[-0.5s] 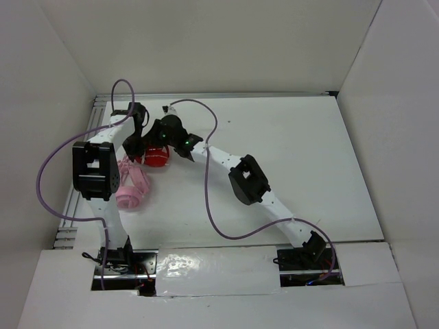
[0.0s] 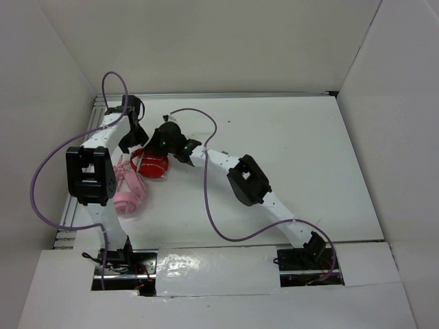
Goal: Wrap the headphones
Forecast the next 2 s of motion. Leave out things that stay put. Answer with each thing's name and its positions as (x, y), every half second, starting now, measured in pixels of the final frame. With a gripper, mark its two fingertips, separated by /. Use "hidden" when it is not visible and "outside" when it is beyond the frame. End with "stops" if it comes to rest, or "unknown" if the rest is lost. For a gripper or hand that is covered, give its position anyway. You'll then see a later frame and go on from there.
robot's left gripper: (127, 153)/(141, 146) (122, 150)/(141, 138) (118, 133)/(136, 118) (132, 136)/(153, 122) (176, 179)/(197, 175)
robot's right gripper: (143, 152)/(144, 152) (133, 159)/(142, 159) (125, 153)/(145, 151) (162, 130)/(184, 130) (256, 153)/(278, 160)

